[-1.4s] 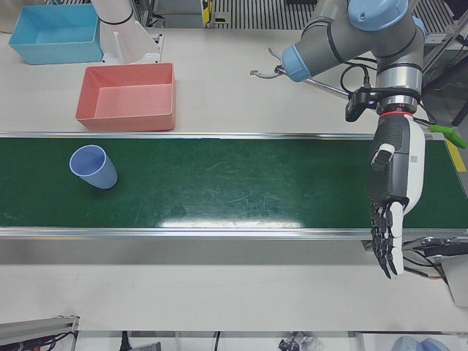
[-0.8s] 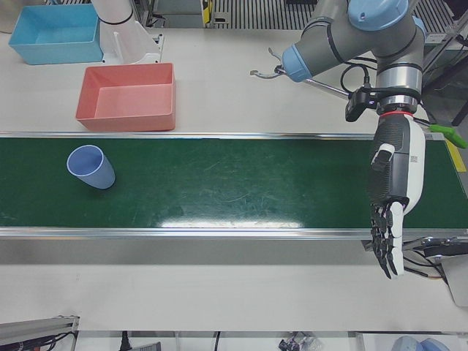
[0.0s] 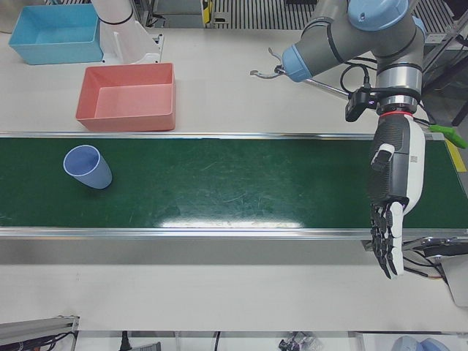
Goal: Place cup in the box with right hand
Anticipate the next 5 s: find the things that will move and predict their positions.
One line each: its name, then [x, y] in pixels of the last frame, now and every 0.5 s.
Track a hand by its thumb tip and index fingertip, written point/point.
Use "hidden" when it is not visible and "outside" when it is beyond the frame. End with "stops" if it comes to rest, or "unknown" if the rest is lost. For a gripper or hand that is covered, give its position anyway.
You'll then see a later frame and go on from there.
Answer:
blue plastic cup: [88, 167] [85, 167] [82, 167] [80, 167] [78, 167] [76, 167] [74, 167] [72, 167] [69, 167] [67, 167] [65, 167]

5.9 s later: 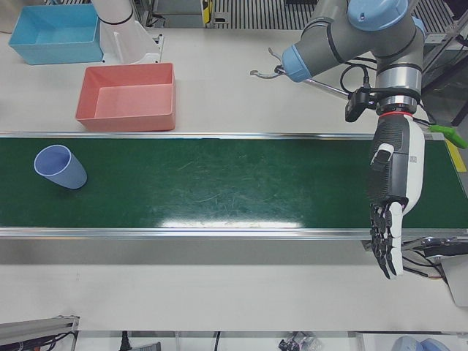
blue plastic cup: [61, 167] [58, 167] [56, 167] [53, 167] [51, 167] [49, 167] [46, 167] [44, 167] [41, 167] [39, 167] [37, 167]

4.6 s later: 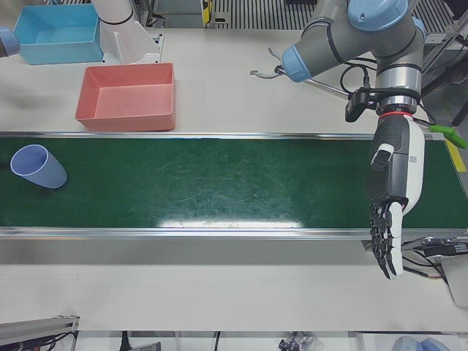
blue plastic cup: [39, 167] [36, 167] [34, 167] [32, 167] [30, 167] [28, 167] [26, 167] [24, 167] [21, 167] [19, 167] [16, 167]

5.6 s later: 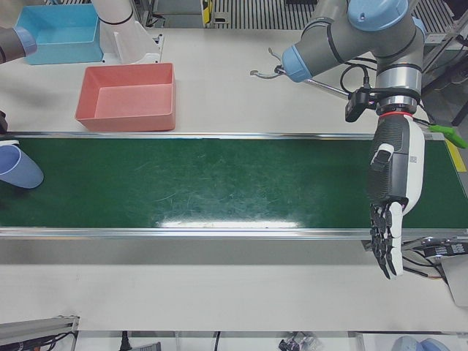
blue plastic cup: [14, 167] [12, 167] [10, 167] [8, 167] [6, 166] [4, 165] [3, 165] [3, 163] [5, 156] [7, 149] [35, 116]
left robot hand: [18, 143]/[0, 184] [19, 142]/[0, 182] [20, 142]/[0, 181] [21, 141]/[0, 180] [22, 141]/[0, 179] [23, 141]/[0, 177] [25, 142]/[0, 175] [26, 142]/[0, 172] [28, 139]/[2, 165] [30, 137]/[4, 157] [53, 106]/[35, 121]

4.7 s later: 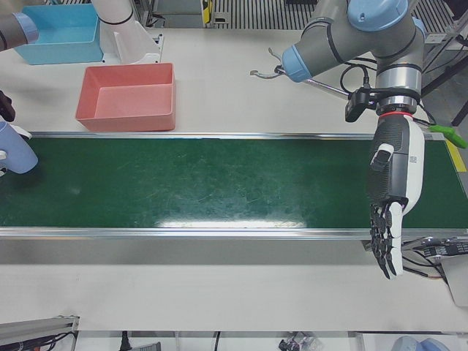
blue plastic cup: [7, 147] [49, 100] [90, 54] [77, 47] [81, 50] [85, 52] [98, 59] [119, 69] [140, 78] [149, 83] [149, 83]
left robot hand: [31, 137]/[5, 155] [65, 90]/[50, 104] [99, 43]/[96, 54] [88, 37]/[81, 49] [87, 28]/[84, 50] [87, 19]/[88, 50] outside outside outside outside outside

